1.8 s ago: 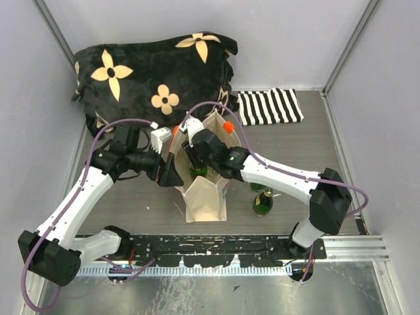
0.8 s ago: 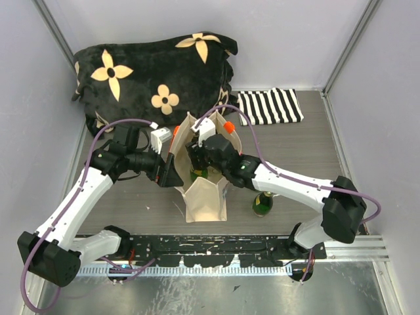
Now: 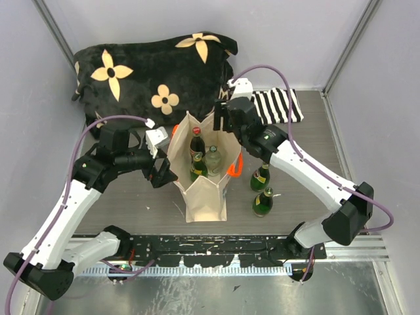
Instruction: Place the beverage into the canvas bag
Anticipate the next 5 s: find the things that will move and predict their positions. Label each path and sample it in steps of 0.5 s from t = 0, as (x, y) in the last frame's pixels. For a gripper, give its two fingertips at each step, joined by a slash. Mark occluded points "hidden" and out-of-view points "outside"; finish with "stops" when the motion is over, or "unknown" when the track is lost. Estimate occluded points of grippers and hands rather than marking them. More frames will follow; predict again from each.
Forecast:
green glass bottle: (261, 177) (261, 177) (261, 177) (261, 177) (261, 177) (261, 178) (261, 179) (261, 179) (261, 179) (262, 177) (263, 167)
robot's left gripper: (167, 157)/(178, 177) (189, 162)/(190, 187) (202, 182)/(201, 207) (202, 194)/(196, 218) (204, 199)/(193, 221) (202, 199)/(190, 219) stops
robot's right gripper: (216, 116)/(235, 114) (253, 117)/(273, 120) (267, 126)/(287, 130) (264, 132)/(284, 134) (261, 146)/(280, 148) (264, 159)/(281, 161) (260, 154)/(276, 156) (254, 159)/(270, 160) (256, 167)/(269, 168) (259, 165)/(270, 166) (261, 154)/(272, 155)

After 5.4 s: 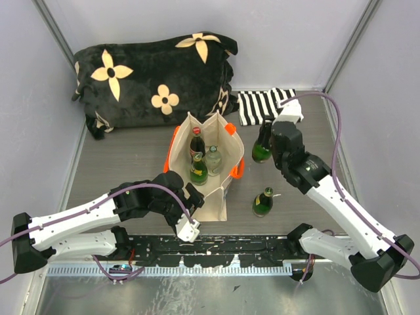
green glass bottle: (262, 146) (247, 120) (229, 141) (218, 158) (214, 170) (212, 177) (211, 180) stops
robot's left gripper: (203, 197)/(190, 217) (204, 197)/(190, 216) (205, 196)/(190, 216) (204, 196)/(190, 215) (203, 197)/(188, 216) (201, 197)/(187, 216) (201, 197)/(187, 216) (201, 197)/(186, 215) (197, 199)/(181, 216) stops
robot's right gripper: (261, 128)/(273, 129) (245, 97)/(258, 96) (218, 119)/(229, 116) (209, 143)/(219, 140) (206, 158)/(215, 154) (206, 167)/(214, 163) (203, 170)/(212, 166) (197, 151)/(213, 145) (211, 135)/(230, 132) (239, 153)/(258, 154) (251, 158)/(269, 162)

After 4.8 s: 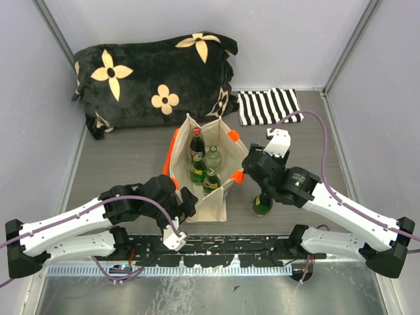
green glass bottle: (263, 203) (263, 203) (263, 203) (263, 203) (262, 203) (262, 202) (262, 202) hidden (260, 159) (239, 130) (213, 135)
robot's right gripper: (251, 159)/(269, 163) (257, 153)/(275, 157) (267, 165)/(285, 171) (263, 174)/(281, 179) (259, 177)/(276, 181) (262, 183)/(276, 187) (264, 183)/(274, 185) (265, 172)/(275, 174) (264, 137)/(275, 140) (240, 96)/(252, 97) (202, 106)/(214, 104)

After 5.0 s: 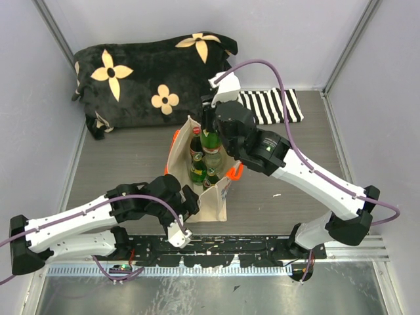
green glass bottle: (211, 135) (202, 143) (196, 149) (194, 151) (198, 151) (196, 158) (193, 169) (193, 176) (192, 180) hidden hidden
robot's left gripper: (198, 197)/(181, 214) (191, 188)/(179, 209) (178, 171)/(177, 196) (163, 147)/(175, 174) (166, 148)/(177, 175) (161, 142)/(176, 167) (131, 115)/(155, 125) (133, 116)/(155, 121) (134, 116)/(156, 122) stops
robot's right gripper: (202, 107)/(213, 105) (193, 117)/(204, 114) (185, 129)/(195, 126) (181, 133)/(191, 129) (188, 131)/(198, 128) (183, 139)/(193, 135) (184, 151)/(194, 147) (185, 161)/(194, 157) (185, 171)/(192, 167) (189, 176)/(196, 171) (189, 179)/(196, 175)

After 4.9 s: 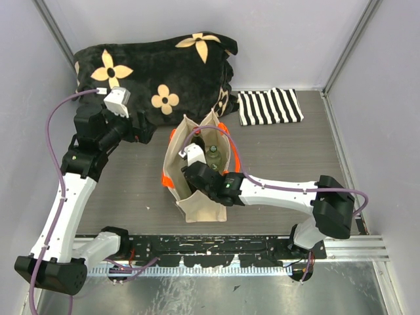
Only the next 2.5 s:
green glass bottle: hidden (194, 182) (194, 182) (196, 178) (198, 174) (198, 174)
robot's left gripper: (134, 119)/(156, 125) (133, 119)/(156, 126) (134, 121)/(156, 128) (138, 125)/(159, 133) (141, 130)/(161, 138) (141, 133)/(161, 139)
robot's right gripper: (190, 180)/(198, 175) (188, 178)/(195, 174) (184, 179)/(199, 171) (180, 165)/(197, 156) (207, 130)/(232, 128) (238, 120)/(263, 124)

